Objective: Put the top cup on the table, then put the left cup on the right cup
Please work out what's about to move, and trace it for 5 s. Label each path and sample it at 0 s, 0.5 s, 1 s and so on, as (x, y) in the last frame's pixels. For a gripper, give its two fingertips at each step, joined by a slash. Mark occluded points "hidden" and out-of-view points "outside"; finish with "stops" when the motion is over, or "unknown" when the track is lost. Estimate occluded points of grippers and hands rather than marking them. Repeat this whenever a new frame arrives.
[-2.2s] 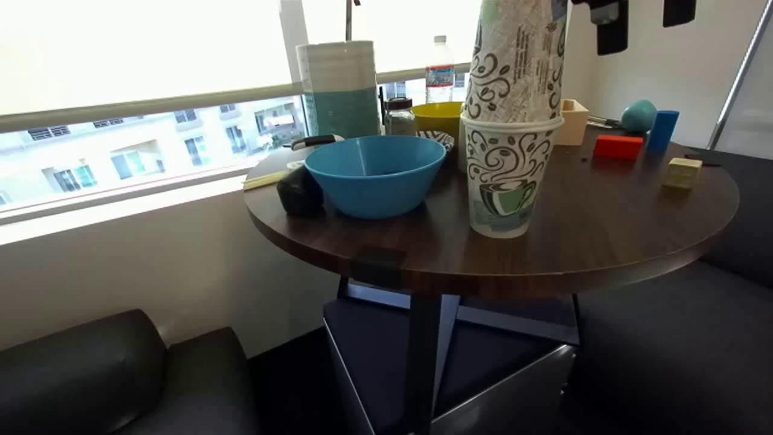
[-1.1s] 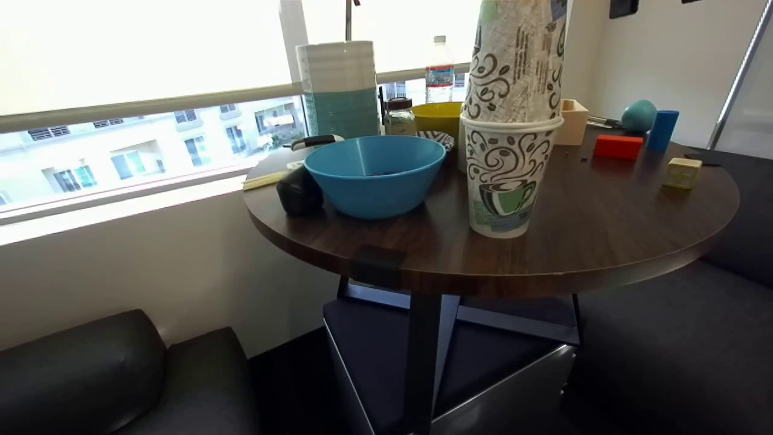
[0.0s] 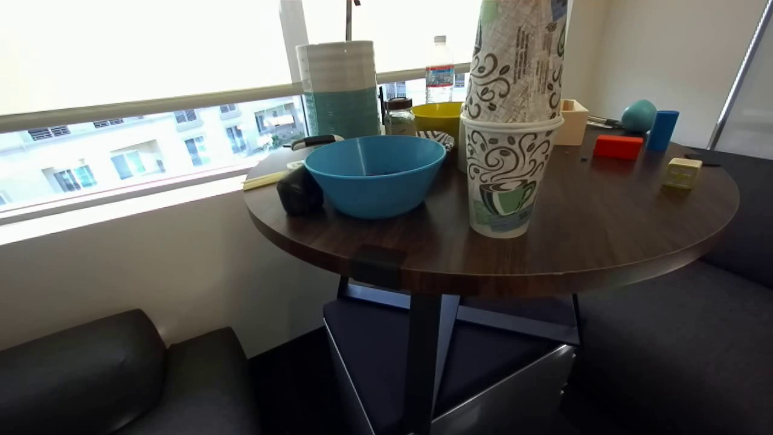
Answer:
upside-down patterned paper cup: (517, 56) (518, 53) (527, 32) (570, 20) (603, 73) (603, 115) (590, 136) (577, 157) stops
black robot gripper: outside outside (494, 2)/(563, 0) outside (583, 82)/(633, 70) (578, 88)/(628, 76) (568, 98)/(620, 85) (559, 108)/(612, 95) (557, 59)/(618, 59) (548, 76)/(626, 73) (535, 108)/(610, 105)

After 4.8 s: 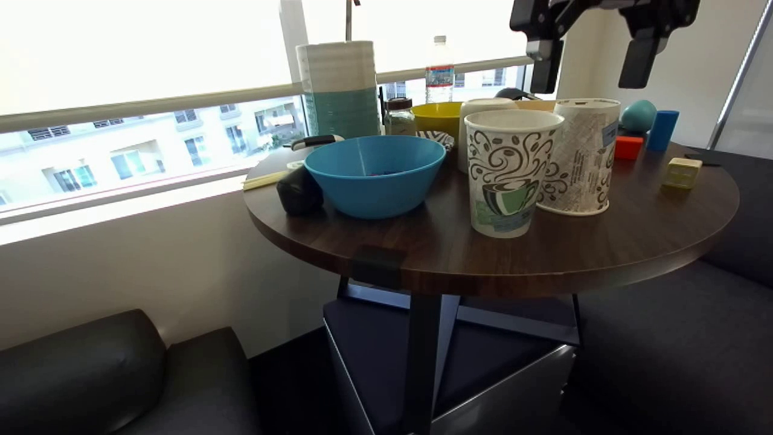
paper cup with green coffee print: (508, 174) (509, 174) (512, 167) (528, 95) (564, 31) (598, 29) (602, 40) (602, 36) (600, 28) (599, 33) (596, 37)
black robot gripper: (542, 92)/(632, 87) (527, 130)/(581, 128) (545, 116)/(556, 115) (564, 42)/(574, 42) outside outside outside outside outside outside outside

